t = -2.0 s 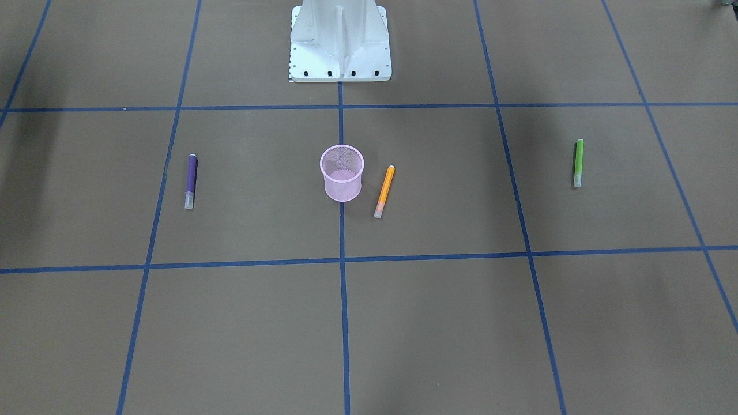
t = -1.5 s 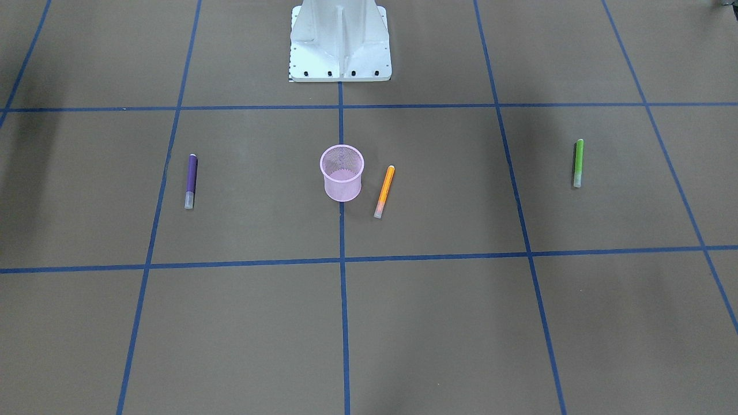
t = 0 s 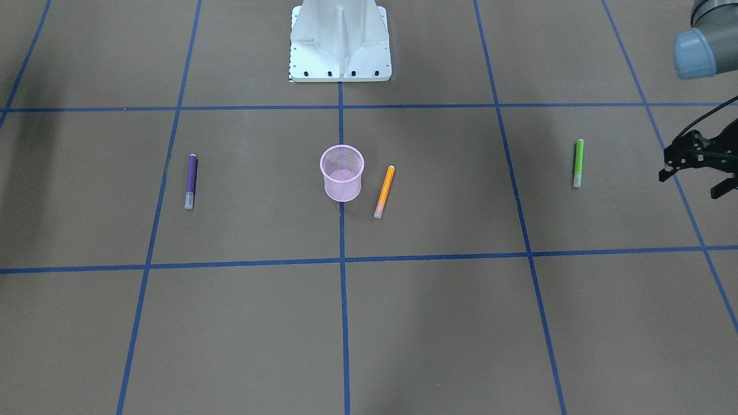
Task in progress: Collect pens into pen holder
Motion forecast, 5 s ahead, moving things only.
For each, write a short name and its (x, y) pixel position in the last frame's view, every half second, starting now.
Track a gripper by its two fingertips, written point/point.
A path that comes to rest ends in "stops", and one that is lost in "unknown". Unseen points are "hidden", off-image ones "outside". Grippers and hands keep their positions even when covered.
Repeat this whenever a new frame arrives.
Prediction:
robot's left gripper: (709, 196)/(661, 180) (657, 193)/(614, 180) (620, 187)/(580, 178) (604, 183)/(566, 175) (600, 179)/(565, 171) (594, 179)/(568, 173) (589, 178)/(568, 173) (586, 178)/(566, 172) (585, 177)/(565, 172) (579, 176)/(568, 173) (575, 168)/(568, 167)

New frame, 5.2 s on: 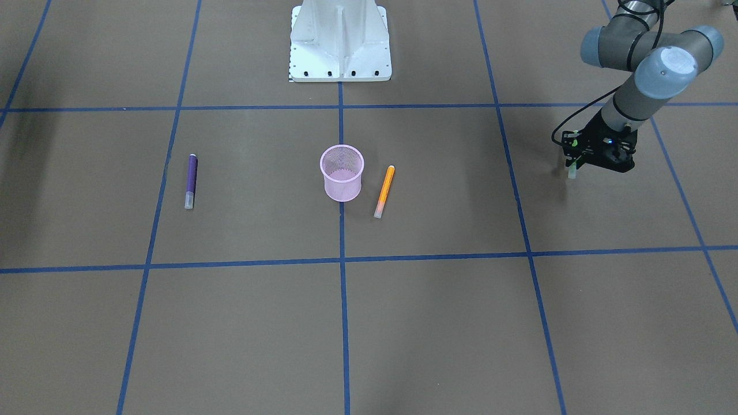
green highlighter pen: (573, 156) (578, 157) (578, 171) (575, 191) (543, 204) (522, 209) (514, 211) stops
robot's left gripper: (572, 162)/(566, 160) (584, 167)/(576, 165) (583, 180)/(574, 177) (591, 205)/(581, 202) (543, 217)/(532, 214) (526, 220)/(515, 218) (521, 223)/(511, 220) stops

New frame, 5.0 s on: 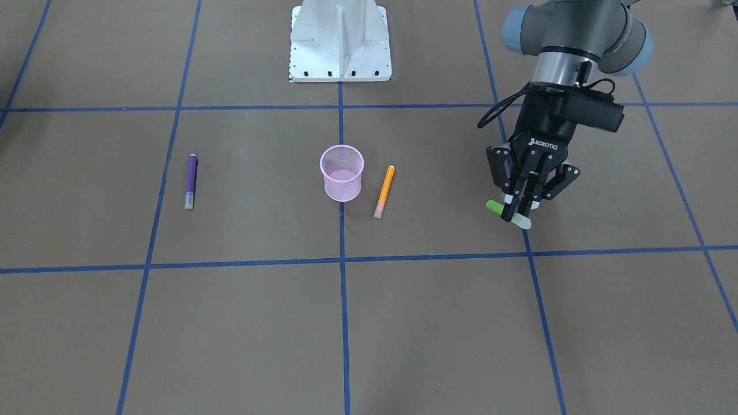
green highlighter pen: (509, 214) (509, 214) (509, 214) (475, 198) (433, 179) (393, 161) (365, 158) (348, 159) (345, 166) (342, 172) (341, 174)
robot's left gripper: (517, 225)/(507, 222) (517, 225)/(507, 222) (517, 225)/(507, 222) (512, 223)/(502, 221) (464, 204)/(455, 201) (393, 161)/(384, 158) (355, 159)/(346, 156) (344, 164)/(335, 162) (347, 171)/(338, 169) (348, 173)/(338, 170) (358, 158)/(314, 141)

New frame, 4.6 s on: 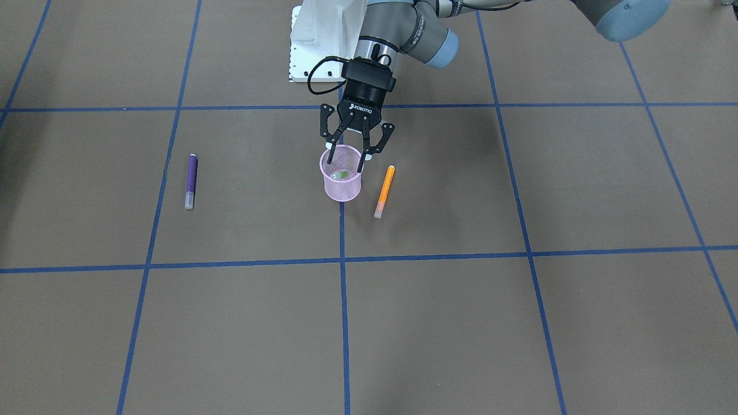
yellow highlighter pen: hidden hidden hidden hidden hidden (22, 231) (43, 236) (60, 240) stops
robot's left gripper: (353, 173)/(332, 167) (358, 153)/(314, 136) (381, 164)/(335, 147) (418, 176)/(373, 162) (425, 189)/(383, 180) (410, 204)/(372, 197) (408, 212)/(374, 205) (407, 212)/(376, 204) (403, 209)/(375, 202) (400, 207)/(374, 199) (397, 205)/(373, 198)
robot's right gripper: outside outside outside outside outside (22, 241)/(12, 247) (58, 244)/(48, 250) (65, 245)/(55, 250) stops

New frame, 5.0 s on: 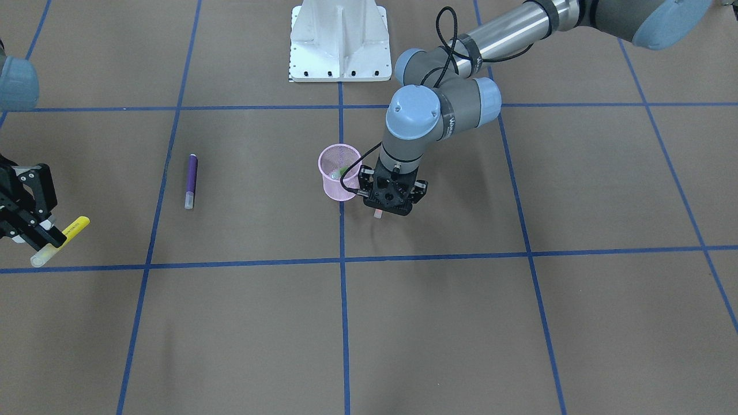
orange highlighter pen: (384, 191) (384, 191) (385, 191) (385, 190) (395, 197) (405, 203) (419, 206) (429, 211) (439, 216) (446, 219) (445, 219)
yellow highlighter pen: (60, 241) (60, 241) (61, 242) (61, 242) (71, 238) (84, 232) (128, 213) (206, 195) (284, 178) (340, 166) (339, 168)
robot's left gripper: (397, 205)/(373, 198) (394, 204)/(374, 198) (390, 204)/(379, 201) (386, 201)/(379, 199) (390, 205)/(383, 202) (405, 213)/(398, 210) (430, 223)/(422, 220) (443, 230)/(434, 227) stops
robot's right gripper: (64, 246)/(54, 252) (64, 247)/(54, 252) (64, 247)/(54, 253) (64, 247)/(54, 252) (66, 246)/(56, 252) (83, 238)/(72, 245) (185, 200)/(176, 208) (302, 166)/(294, 174) (341, 150)/(334, 156) (346, 158)/(339, 165) (348, 162)/(342, 168)

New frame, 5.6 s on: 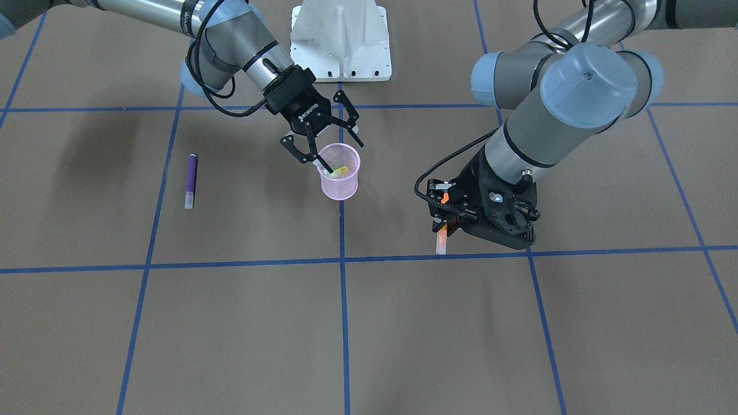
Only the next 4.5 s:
orange highlighter pen: (444, 219) (431, 209) (419, 200) (401, 189) (372, 177) (359, 170) (352, 165) (348, 163) stops
robot's left gripper: (444, 231)/(435, 228) (434, 225)/(425, 221) (432, 214)/(422, 209) (401, 196)/(392, 192) (372, 182)/(364, 178) (362, 177)/(354, 172) (342, 177)/(334, 174) (341, 185)/(333, 181) (342, 186)/(334, 182) (353, 186)/(320, 171)
robot's right gripper: (362, 149)/(338, 170) (349, 147)/(311, 175) (271, 172)/(228, 186) (215, 190)/(171, 190) (206, 203)/(163, 201) (210, 202)/(168, 201) (213, 198)/(172, 198) stops

